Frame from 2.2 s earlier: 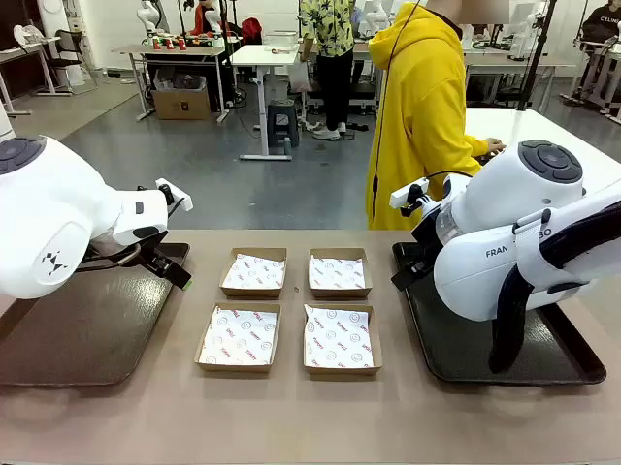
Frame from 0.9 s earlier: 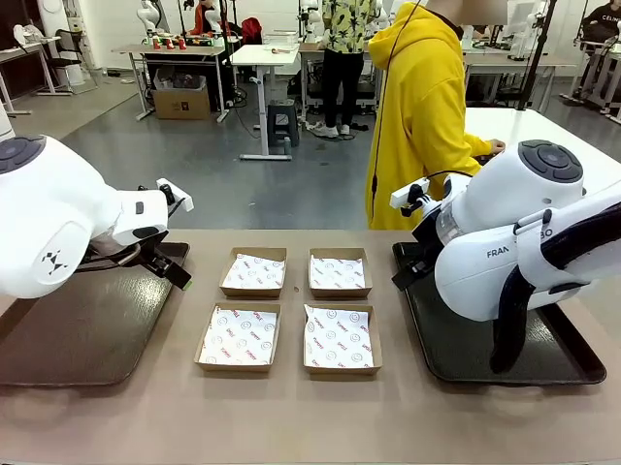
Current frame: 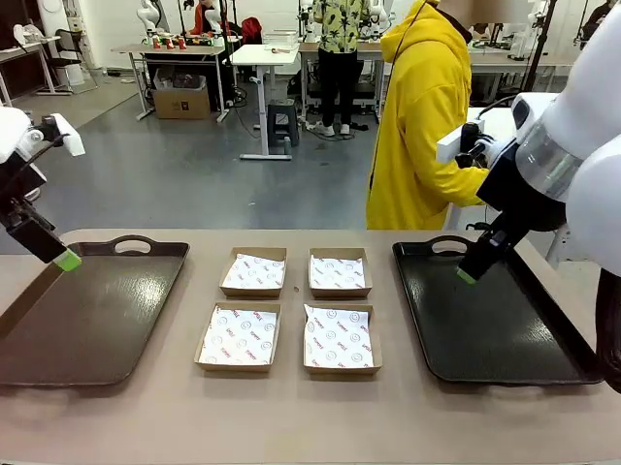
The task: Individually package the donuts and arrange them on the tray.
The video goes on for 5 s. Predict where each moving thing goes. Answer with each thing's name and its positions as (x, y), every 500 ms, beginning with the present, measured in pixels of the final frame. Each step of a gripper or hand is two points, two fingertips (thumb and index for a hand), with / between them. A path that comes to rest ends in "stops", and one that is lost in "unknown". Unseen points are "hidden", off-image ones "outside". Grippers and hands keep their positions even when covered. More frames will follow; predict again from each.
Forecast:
black serving tray: hidden hidden hidden hidden (369, 165) (318, 171) (312, 184) (304, 192) (298, 198) (292, 204) (304, 199)
yellow sprinkled donut: hidden hidden hidden hidden (393, 167) (343, 173) (338, 187) (332, 195) (328, 201) (324, 207) (334, 202)
red glazed donut: hidden hidden hidden hidden (356, 166) (301, 170) (292, 183) (283, 191) (277, 199) (271, 206) (283, 201)
chocolate donut with white sprinkles: hidden hidden hidden hidden (348, 152) (301, 156) (298, 167) (288, 174) (280, 180) (272, 186) (284, 181)
chocolate donut with golden sprinkles: hidden hidden hidden hidden (382, 155) (340, 159) (339, 171) (333, 177) (326, 183) (319, 188) (330, 183)
hand on the left: outside outside outside outside (317, 155)/(310, 162) (264, 158)/(258, 165) (256, 170)/(249, 176) (243, 176)/(238, 182) (233, 184)/(227, 191) (223, 193)/(217, 201) (238, 188)/(232, 194)
hand on the right: outside outside outside outside (410, 165)/(421, 168) (366, 173)/(377, 176) (368, 185)/(380, 190) (363, 192)/(376, 196) (358, 197)/(371, 200) (352, 201)/(367, 204) (363, 197)/(376, 200)
robot's left gripper: (73, 267)/(52, 236) (96, 269)/(74, 242) (73, 227)/(74, 242) (7, 200)/(30, 250) outside outside stops
robot's right gripper: (503, 241)/(467, 277) (485, 246)/(450, 277) (483, 248)/(466, 237) (533, 274)/(552, 225) (583, 280)/(601, 230) (587, 281)/(603, 230) (586, 282)/(602, 231) (586, 282)/(602, 231) (587, 282)/(602, 231) (586, 282)/(602, 231) (569, 275)/(571, 225)

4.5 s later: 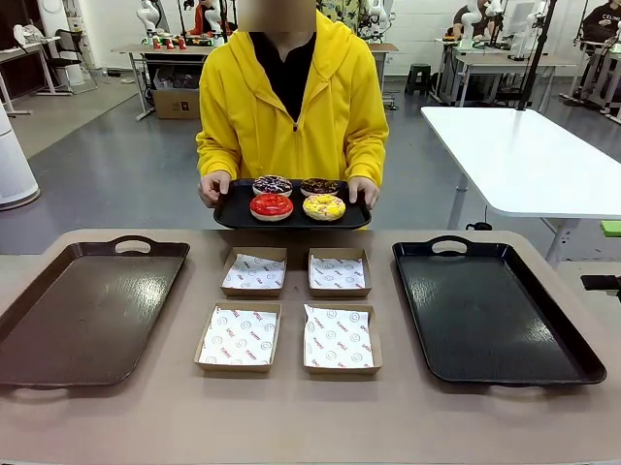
black serving tray: (292, 204) (304, 199) (312, 193) stops
yellow sprinkled donut: (324, 207) (334, 202) (341, 196) (342, 190) stops
red glazed donut: (271, 206) (283, 201) (292, 194) stops
chocolate donut with white sprinkles: (272, 186) (284, 181) (293, 176) stops
chocolate donut with golden sprinkles: (319, 188) (330, 183) (337, 178) stops
hand on the left: (223, 193)/(217, 201) (238, 188)/(232, 194) (248, 185)/(242, 189) stops
hand on the right: (352, 201)/(367, 204) (363, 197)/(376, 200) (371, 192)/(383, 196) (376, 189)/(385, 192) (376, 189)/(385, 192) (375, 190)/(384, 192) (375, 190)/(383, 193) (375, 191)/(383, 194) outside outside outside
robot's right gripper: (586, 282)/(602, 231) (569, 275)/(571, 225) (475, 261)/(435, 224) (434, 308)/(384, 293) (423, 323)/(372, 315) (427, 322)/(376, 314) (425, 324)/(374, 315) (410, 320)/(360, 317) (399, 331)/(351, 332) (382, 336)/(362, 336) (379, 337)/(374, 337)

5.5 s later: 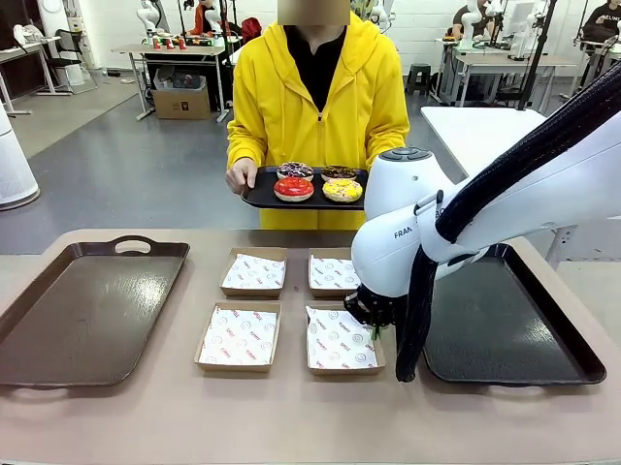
paper-lined cardboard box: (344, 340) (336, 329) (344, 278) (346, 227) (346, 218) (346, 216) (346, 216) (346, 216) (346, 217) (346, 217) (366, 218)
black serving tray: (313, 188) (312, 187) (312, 188) (311, 185) (310, 183) (310, 183) (311, 184) (313, 187) (313, 190) (309, 192) (298, 194)
yellow sprinkled donut: (342, 190) (341, 189) (341, 189) (340, 187) (337, 184) (335, 180) (328, 157) (328, 173) (335, 201) (341, 214) (360, 215)
red glazed donut: (293, 189) (293, 188) (291, 189) (291, 186) (288, 184) (288, 184) (290, 186) (293, 189) (293, 192) (289, 194) (278, 195)
chocolate donut with white sprinkles: (295, 172) (294, 172) (293, 172) (293, 169) (291, 168) (290, 168) (292, 169) (293, 171) (293, 174) (289, 176) (277, 178)
chocolate donut with golden sprinkles: (339, 174) (338, 174) (337, 174) (336, 172) (335, 170) (334, 170) (335, 171) (337, 173) (337, 174) (333, 176) (323, 179)
hand on the left: (251, 187)/(244, 188) (250, 185)/(243, 187) (248, 184)/(242, 187) (254, 177)/(251, 178) (287, 162)/(306, 158) (331, 177)/(356, 178) (328, 154)/(349, 155) (323, 165)/(343, 171) (329, 177)/(338, 190) (293, 176)/(288, 193) (224, 181)/(216, 192)
robot's right gripper: (377, 338)/(376, 338) (371, 323)/(370, 323) (382, 264)/(381, 264) (381, 211)/(380, 211) (378, 208)/(378, 208) (379, 204)/(378, 205) (379, 205)/(378, 205) (378, 205)/(378, 205) (378, 205)/(378, 205) (378, 205)/(378, 205) (388, 203)/(387, 204)

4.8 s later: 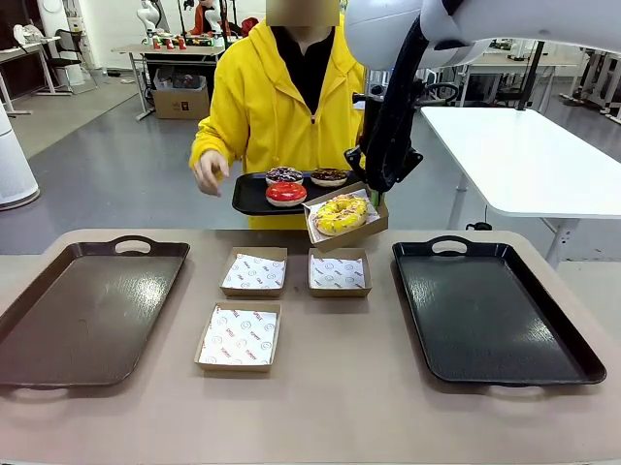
paper-lined cardboard box: (346, 217) (396, 219) (442, 248) (488, 278) (496, 284) (496, 286) (496, 290) (496, 295) (486, 306) (475, 319) (471, 325)
black serving tray: (305, 193) (287, 196) (292, 194) (296, 193) (307, 189) (314, 187) stops
yellow sprinkled donut: (341, 214) (388, 217) (432, 247) (475, 276) (484, 282) (483, 284) (483, 288) (483, 293) (475, 304) (464, 317) (461, 323)
red glazed donut: (285, 194) (267, 197) (271, 195) (276, 193) (287, 189) (294, 187) stops
chocolate donut with white sprinkles: (284, 177) (267, 180) (271, 178) (276, 177) (287, 174) (294, 171) stops
chocolate donut with golden sprinkles: (329, 177) (313, 181) (317, 180) (321, 179) (331, 176) (338, 174) stops
hand on the left: (227, 175)/(218, 191) (218, 190)/(213, 195) (223, 188)/(217, 193) (227, 186)/(221, 192) (239, 182)/(233, 187) (247, 178)/(242, 183) stops
hand on the right: outside (355, 192)/(364, 195) (360, 191)/(368, 195) (365, 190)/(373, 195) (375, 187)/(382, 192) (381, 185)/(388, 190) stops
robot's left gripper: outside (22, 192)/(14, 241) (120, 215)/(79, 246) (176, 257)/(128, 273) (212, 280)/(162, 289) (224, 305)/(174, 309) (221, 299)/(171, 304) (223, 306)/(173, 311) (233, 327)/(184, 331) (234, 328)/(186, 328) (233, 335)/(186, 333)
robot's right gripper: (379, 205)/(378, 205) (435, 205)/(434, 205) (506, 228)/(505, 228) (526, 270)/(525, 270) (530, 274)/(529, 274) (530, 274)/(529, 273) (530, 274)/(529, 273) (530, 282)/(529, 282) (520, 303)/(520, 303) (506, 314)/(506, 314) (502, 320)/(501, 319)

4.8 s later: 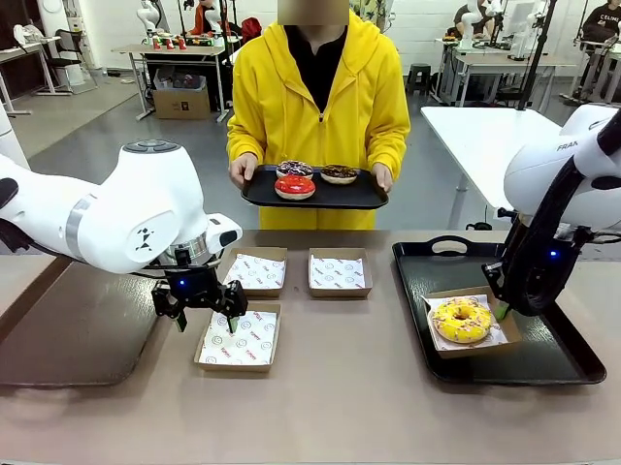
paper-lined cardboard box: (472, 323) (470, 327) (474, 335) stops
paper-lined cardboard box: (240, 337) (240, 337) (240, 337) (240, 334) (241, 330) (242, 326) (242, 257) (251, 225) (252, 219) stops
red glazed donut: (295, 188) (295, 189) (295, 188) (294, 187) (294, 186) (293, 185) (293, 181) (295, 180) (294, 180) (292, 172) (277, 190)
hand on the left: (248, 178)/(243, 183) (248, 179)/(243, 184) (248, 179)/(243, 184) (248, 178)/(242, 183) (247, 177)/(241, 181) (246, 176)/(241, 180) (249, 170)/(241, 176) (273, 153)/(262, 163) (303, 160)/(303, 175) (302, 159)/(311, 171) (291, 174)/(300, 187)
robot's left gripper: (233, 331)/(186, 330) (233, 335)/(186, 333) (214, 336)/(206, 336) (216, 336)/(204, 336) (210, 335)/(210, 335) (211, 316)/(211, 316) (207, 250)/(206, 250) (220, 221)/(220, 221) (221, 213)/(220, 213) stops
robot's right gripper: (503, 317)/(503, 317) (501, 322)/(500, 322) (508, 323)/(493, 321) (519, 320)/(479, 312) (527, 316)/(479, 305) (543, 306)/(500, 284) outside/(619, 213) outside outside stops

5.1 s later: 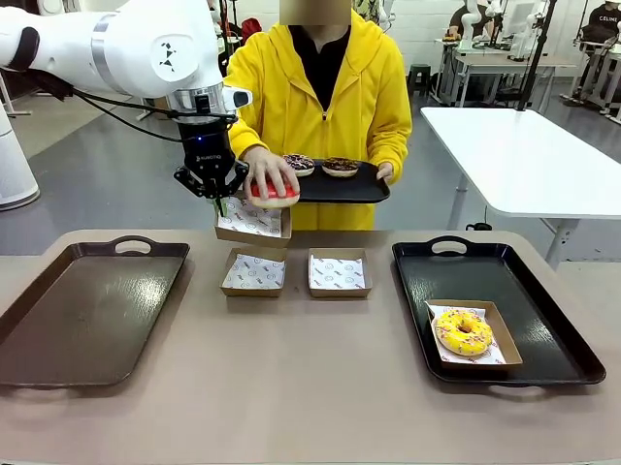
paper-lined cardboard box: (253, 218) (253, 222) (253, 221) (253, 221) (253, 222) (217, 234) (158, 286) (104, 309) (99, 309) (91, 309) (72, 311)
black serving tray: (316, 181) (318, 182) (314, 185) (304, 187) (302, 190) (305, 186) (316, 181) (328, 178) (324, 178) (319, 177) (316, 177)
red glazed donut: (274, 195) (256, 218) (261, 220) (261, 220) (261, 221) (228, 234) (174, 287) (121, 308) (117, 308) (109, 309) (89, 311)
chocolate donut with white sprinkles: (296, 165) (297, 167) (292, 170) (283, 171) (279, 174) (284, 171) (296, 166) (310, 164) (305, 163) (300, 163) (297, 163)
chocolate donut with golden sprinkles: (341, 167) (342, 169) (338, 171) (329, 173) (326, 176) (330, 173) (341, 168) (353, 166) (349, 165) (345, 165) (341, 165)
hand on the left: (288, 178)/(297, 191) (272, 204)/(278, 228) (258, 163)/(251, 168) (237, 172)/(230, 180) (231, 180)/(226, 185) (234, 181)/(230, 188) (247, 175)/(242, 181) (262, 171)/(257, 177) (257, 171)/(252, 177) (252, 171)/(247, 177) (249, 171)/(244, 178)
hand on the right: (377, 178)/(386, 181) (379, 179)/(387, 182) (376, 179)/(384, 183) (366, 184)/(375, 188) (364, 186)/(373, 190) (368, 181)/(376, 185) (378, 175)/(388, 179) (389, 175)/(398, 179) (385, 173)/(394, 178) (381, 171)/(389, 176) (377, 171)/(386, 176)
robot's left gripper: (223, 213)/(222, 213) (222, 213)/(222, 213) (222, 213)/(222, 213) (222, 213)/(222, 213) (222, 214)/(222, 214) (187, 225)/(187, 225) (123, 280)/(122, 280) (67, 302)/(67, 302) (61, 302)/(60, 302) (61, 302)/(61, 302) (38, 301)/(37, 301)
robot's right gripper: outside outside outside outside outside (569, 235)/(562, 195) (483, 227)/(459, 197) (443, 244)/(411, 225) (441, 245)/(409, 226) (442, 245)/(410, 226) (420, 243)/(383, 232)

